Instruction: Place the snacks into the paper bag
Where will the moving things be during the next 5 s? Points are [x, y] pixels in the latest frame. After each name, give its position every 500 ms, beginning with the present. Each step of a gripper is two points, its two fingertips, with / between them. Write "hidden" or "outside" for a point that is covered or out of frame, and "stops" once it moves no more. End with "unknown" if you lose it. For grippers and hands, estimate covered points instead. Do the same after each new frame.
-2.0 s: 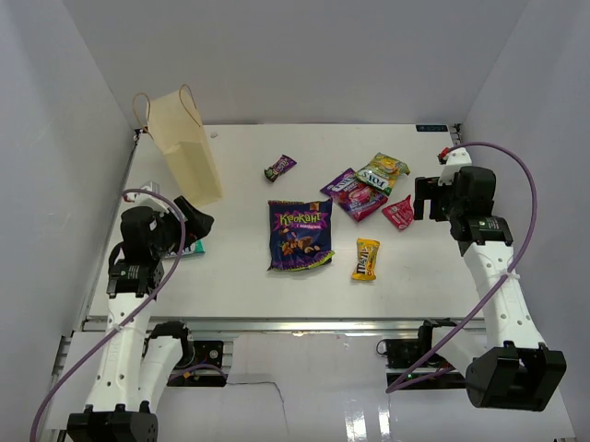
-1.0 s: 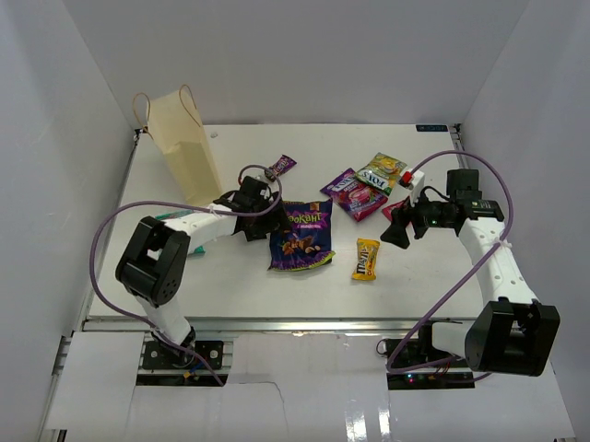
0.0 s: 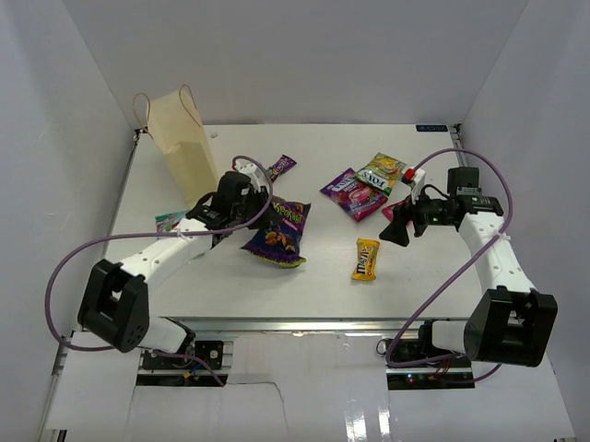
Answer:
large dark purple Krokant bag: [279, 230] [229, 145] [170, 63] [137, 61] [154, 85] [181, 114] [179, 127] [177, 138] [183, 160] stops
robot's left gripper: [275, 218]/[280, 218] [219, 130]/[225, 128] [149, 46]/[157, 44] [121, 43]/[130, 41] [145, 68]/[153, 67] [166, 98]/[173, 97] [168, 116]/[175, 116] [154, 114]/[178, 109] [144, 108]/[175, 98] [177, 250]/[199, 232] [180, 248]/[202, 237]

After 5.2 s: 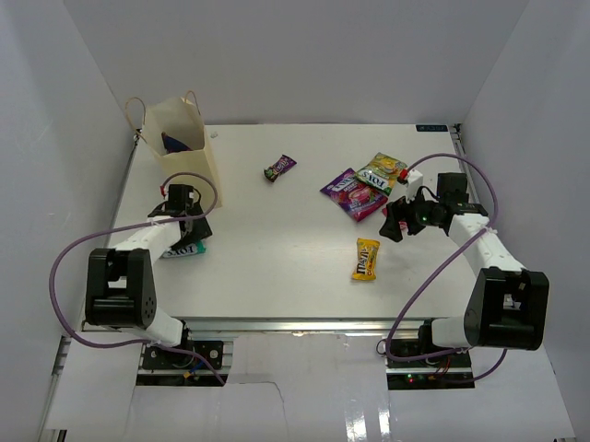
teal Fox's candy bag: [180, 234] [181, 232] [178, 205] [175, 131] [182, 88] hidden hidden hidden hidden hidden hidden
purple Fox's berries candy bag: [354, 194] [354, 194] [354, 194] [354, 194] [354, 194] [354, 194] [354, 194] [353, 194] [343, 202] [328, 219] [319, 224]
robot's left gripper: [182, 245]/[204, 236] [184, 238]/[189, 237] [188, 227]/[192, 225] [171, 110]/[175, 109] [177, 109]/[181, 108] [156, 127]/[174, 119] [163, 143]/[192, 135] [217, 243]/[230, 232] [253, 260]/[263, 247] [303, 238]/[319, 227] [315, 236]/[321, 232]
robot's right gripper: [380, 232]/[399, 219] [377, 239]/[393, 225] [376, 239]/[392, 225] [377, 232]/[392, 217] [377, 232]/[393, 216] [377, 231]/[393, 216] [376, 209]/[399, 210] [361, 201]/[383, 198] [354, 211]/[355, 211] [337, 227]/[339, 227] [332, 231]/[332, 230]

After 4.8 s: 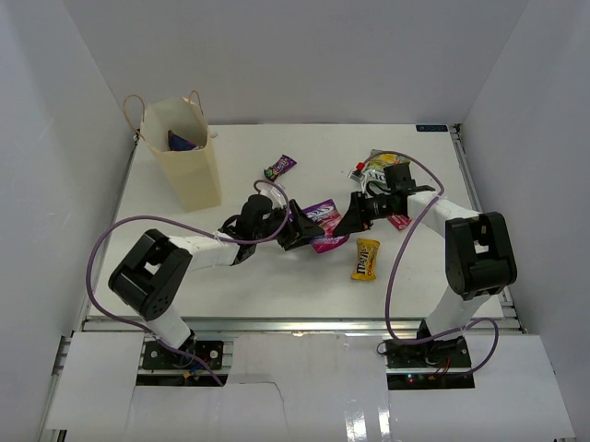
purple Fox's berries candy bag: [320, 226] [310, 216] [234, 154] [173, 100] [181, 127] [184, 149] stops
green-yellow Fox's candy bag: [382, 169] [382, 169] [382, 169] [382, 169] [382, 169] [382, 169] [382, 169] [373, 186] [358, 214] [335, 241] [324, 242]
robot's left gripper: [312, 240]/[324, 231] [311, 226]/[314, 224] [221, 159]/[226, 158] [161, 102]/[168, 101] [174, 120]/[181, 119] [149, 117]/[181, 108] [181, 188]/[206, 179] [221, 238]/[232, 226] [266, 250]/[278, 239] [305, 239]/[320, 231] [320, 232]/[323, 231]
robot's right gripper: [332, 233]/[333, 232] [329, 230]/[333, 226] [352, 186]/[369, 167] [354, 201]/[370, 181] [362, 199]/[378, 180] [370, 193]/[393, 182] [389, 164]/[413, 169] [382, 167]/[384, 168] [355, 211]/[355, 211] [331, 241]/[331, 240] [330, 236]/[329, 234]

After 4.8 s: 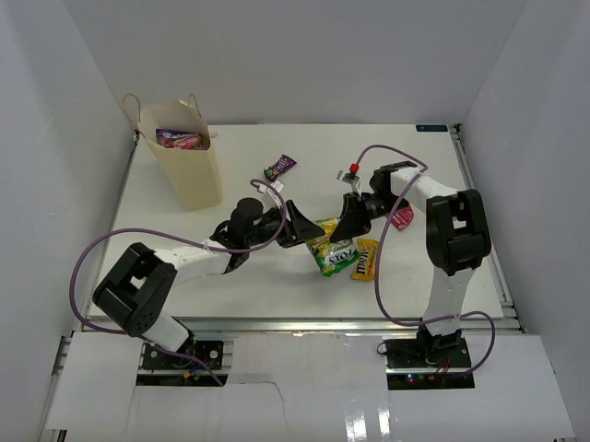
green-yellow Fox's candy bag: [332, 247] [314, 235] [234, 162] [158, 92] [177, 127] [183, 136] stops
small red snack packet: [399, 213] [399, 213] [399, 213] [399, 213] [399, 213] [399, 213] [398, 212] [386, 212] [345, 224] [324, 235] [312, 237]
robot's left gripper: [315, 237]/[324, 232] [310, 226]/[313, 225] [201, 128]/[206, 127] [141, 84]/[148, 81] [162, 117]/[174, 113] [140, 113]/[172, 102] [185, 205]/[209, 198] [223, 252]/[233, 240] [271, 258]/[282, 248] [308, 241]/[319, 236] [317, 240]/[319, 239]
robot's right gripper: [329, 239]/[329, 239] [332, 226]/[333, 214] [348, 191]/[363, 163] [353, 198]/[369, 172] [363, 203]/[380, 179] [379, 204]/[404, 193] [400, 215]/[421, 215] [396, 213]/[399, 213] [347, 226]/[349, 224] [322, 239]/[323, 236] [322, 245]/[325, 231]

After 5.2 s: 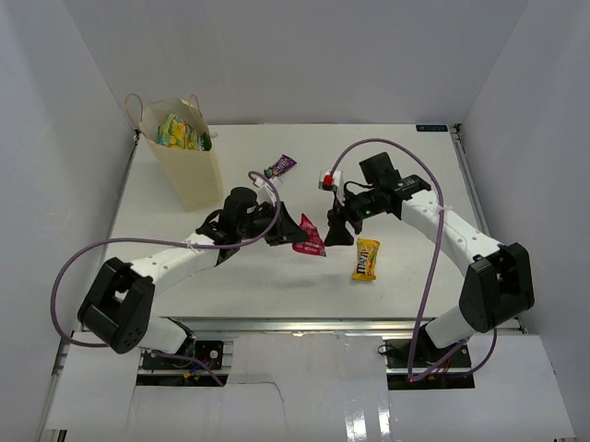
small red snack packet: [309, 237] [177, 117] [181, 129] [201, 140] stops
yellow M&M's packet: [366, 259] [366, 259] [366, 259] [366, 259] [366, 259] [358, 258] [344, 241] [341, 235] [300, 208] [196, 118] [180, 130]
robot's left gripper: [306, 237]/[308, 236] [169, 118]/[172, 117] [173, 122]/[176, 121] [166, 126]/[190, 115] [204, 203]/[224, 196] [256, 240]/[269, 235] [324, 253]/[344, 251] [343, 250]/[347, 250] [300, 218]/[302, 218] [191, 123]/[194, 123] [182, 129]/[185, 128]
robot's right gripper: [324, 243]/[328, 225] [334, 227]/[341, 204] [346, 224]/[356, 203] [352, 242]/[370, 231] [360, 247]/[379, 242] [359, 252]/[363, 251] [342, 234]/[346, 233] [337, 228]/[340, 228] [335, 203]/[346, 185] [338, 202]/[346, 178] [347, 206]/[356, 184]

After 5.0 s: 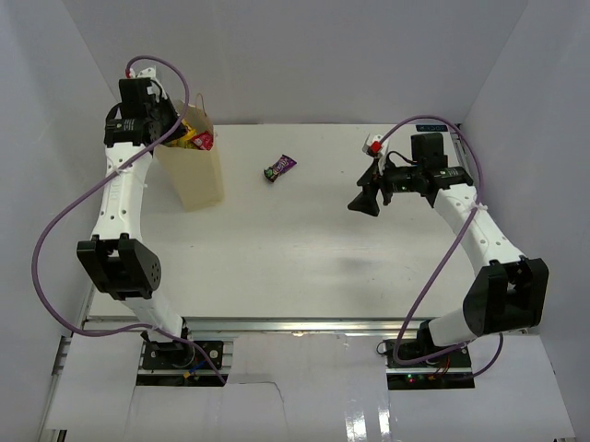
yellow M&M's packet: [180, 132] [193, 139] stops
small purple M&M's packet: [279, 168] [279, 168] [279, 168] [277, 169] [276, 180] [296, 215] [293, 248] [292, 252] [291, 255] [270, 235] [196, 152]
robot's left gripper: [182, 130]/[185, 129] [176, 138]/[200, 130] [146, 197]/[178, 187] [158, 234]/[186, 220] [186, 237]/[207, 224] [223, 248]/[235, 234] [267, 263]/[282, 251] [275, 249]/[284, 242] [281, 243]/[283, 241] [264, 226]/[267, 224] [183, 140]/[188, 138]
robot's right gripper: [347, 206]/[356, 184] [326, 190]/[338, 180] [281, 161]/[301, 161] [273, 164]/[290, 166] [278, 175]/[279, 175] [295, 217]/[295, 216] [288, 250]/[288, 249] [286, 253]/[286, 252] [287, 256]/[286, 253] [291, 254]/[290, 234] [318, 213]/[321, 189]

